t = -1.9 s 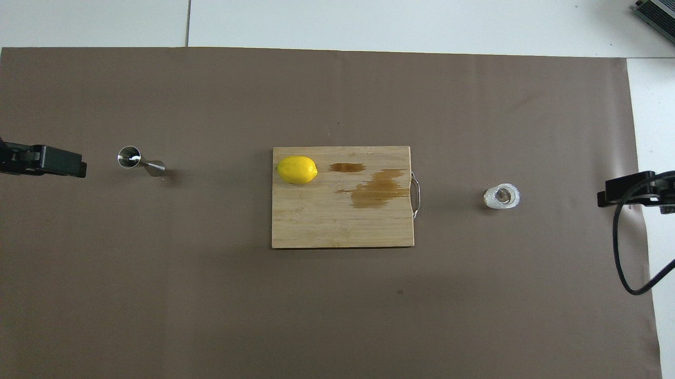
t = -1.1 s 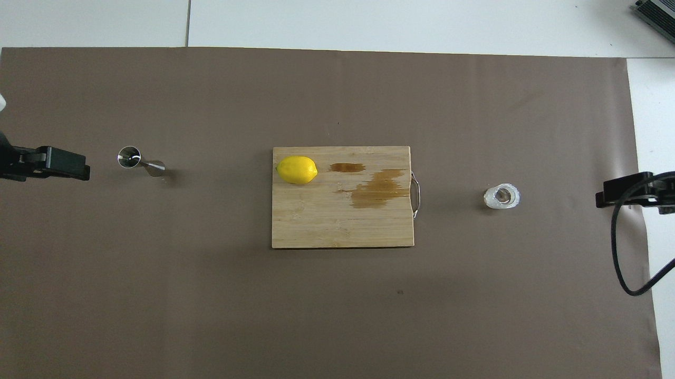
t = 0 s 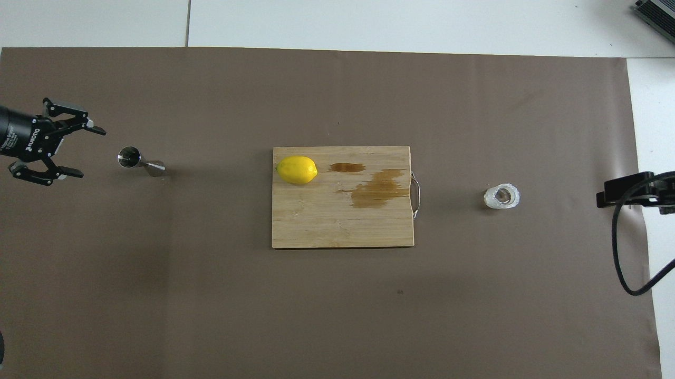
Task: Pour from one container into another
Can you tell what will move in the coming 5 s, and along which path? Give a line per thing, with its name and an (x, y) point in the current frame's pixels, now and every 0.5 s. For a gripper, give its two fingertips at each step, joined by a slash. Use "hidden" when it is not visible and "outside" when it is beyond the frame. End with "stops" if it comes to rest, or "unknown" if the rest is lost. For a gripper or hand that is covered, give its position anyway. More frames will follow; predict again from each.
steel jigger: (140, 162) (140, 162) (140, 162) (140, 162) (140, 162) (140, 162) (140, 162) (140, 163) (140, 163) (138, 159) (169, 154)
robot's left gripper: (100, 132)/(78, 171) (105, 130)/(102, 172) (118, 137)/(124, 176) (120, 139)/(130, 177) (124, 142)/(133, 179) (124, 142)/(133, 180) (128, 143)/(136, 178) (134, 148)/(139, 172) (134, 150)/(139, 170) (130, 143)/(134, 164) (161, 141)/(163, 163)

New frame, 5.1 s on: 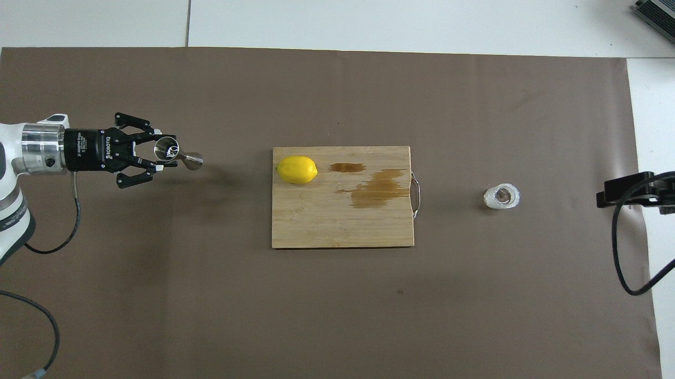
steel jigger: (176, 154) (247, 138) (304, 143) (348, 159) (358, 174) (366, 188) (371, 199) stops
robot's left gripper: (173, 139)/(174, 161) (244, 123)/(247, 147) (305, 128)/(309, 152) (347, 143)/(356, 165) (358, 162)/(366, 182) (365, 174)/(373, 194) (370, 184)/(379, 204) (370, 185)/(379, 206) (363, 178)/(377, 211) (357, 172)/(371, 211) (353, 178)/(363, 217)

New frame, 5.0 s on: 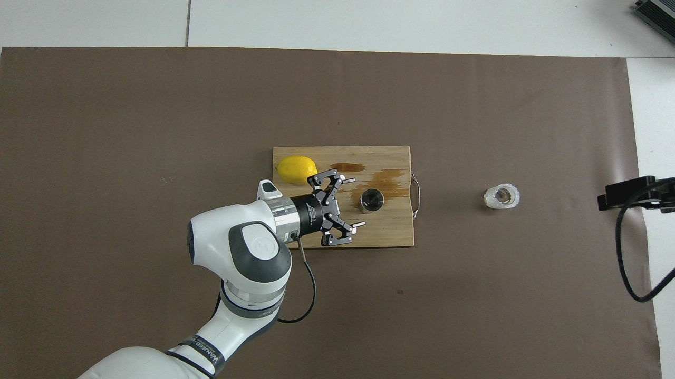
robot's left gripper: (353, 178)/(362, 218) (329, 179)/(330, 220) (280, 168)/(270, 209) (203, 146)/(180, 183) (147, 148)/(106, 170) (94, 146)/(41, 159) (77, 159)/(18, 169) (78, 169)/(17, 174) (73, 167)/(11, 172) (81, 172)/(19, 176) (74, 172)/(12, 177)
robot's right gripper: (662, 205)/(603, 203) (655, 192)/(602, 207) (650, 162)/(611, 200) (642, 157)/(620, 203) (587, 162)/(580, 203) (552, 169)/(547, 207) (521, 179)/(518, 215) (509, 179)/(507, 214) (496, 177)/(494, 212) (497, 176)/(495, 211) (493, 183)/(491, 202)

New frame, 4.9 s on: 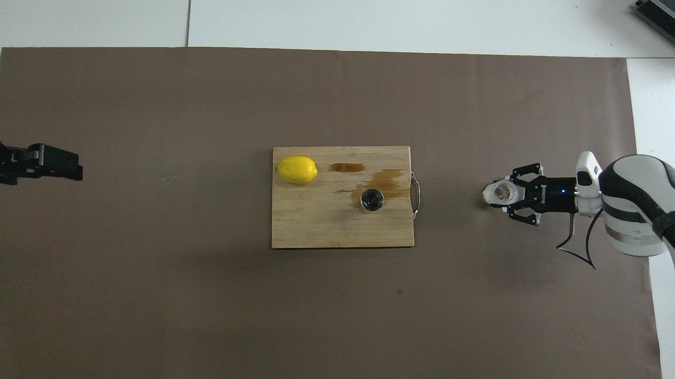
small clear glass: (501, 194) (500, 194) (490, 183) (480, 178) (469, 181) (453, 189) (436, 191) (413, 190) (398, 191) (395, 194) (394, 196)
robot's right gripper: (493, 183)/(492, 203) (492, 184)/(491, 202) (487, 174)/(485, 194) (472, 168)/(470, 188) (466, 169)/(465, 190) (449, 179)/(449, 202) (433, 182)/(433, 205) (413, 181)/(411, 204) (400, 180)/(397, 203) (398, 183)/(398, 206) (404, 182)/(404, 204)

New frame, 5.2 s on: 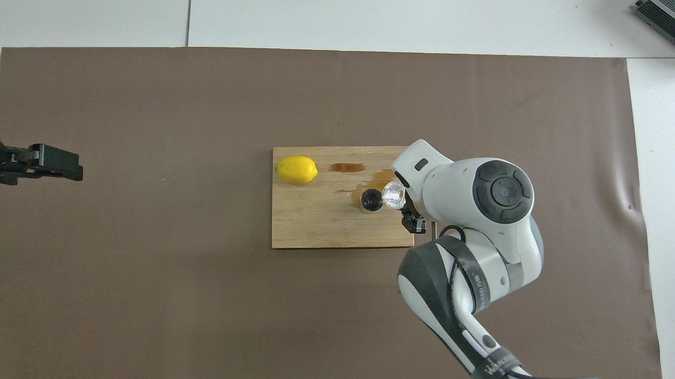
small clear glass: (394, 196) (392, 196) (390, 197) (388, 197) (387, 198) (387, 198) (387, 197) (386, 195) (392, 187) (434, 171) (484, 172)
robot's right gripper: (403, 182)/(402, 205) (402, 181)/(401, 204) (402, 180)/(402, 203) (400, 180)/(400, 203) (400, 180)/(400, 203) (400, 180)/(400, 203) (400, 179)/(399, 202) (397, 180)/(395, 203) (401, 175)/(397, 198) (433, 157)/(428, 180) (490, 161)/(486, 184)

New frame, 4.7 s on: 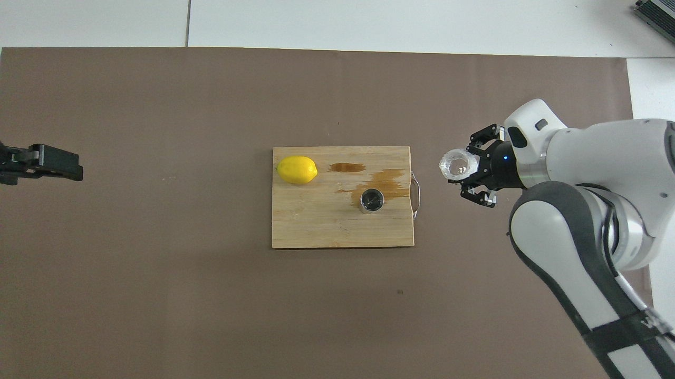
small clear glass: (458, 165) (506, 178) (499, 182) (492, 186) stops
robot's right gripper: (458, 155)/(454, 179) (500, 167)/(497, 188) (493, 170)/(488, 190) (486, 176)/(481, 195) (491, 165)/(483, 200) (498, 164)/(489, 201) (542, 171)/(522, 204) (596, 186)/(557, 205) (626, 207)/(577, 201) (657, 201)/(601, 196) (660, 199)/(604, 194)

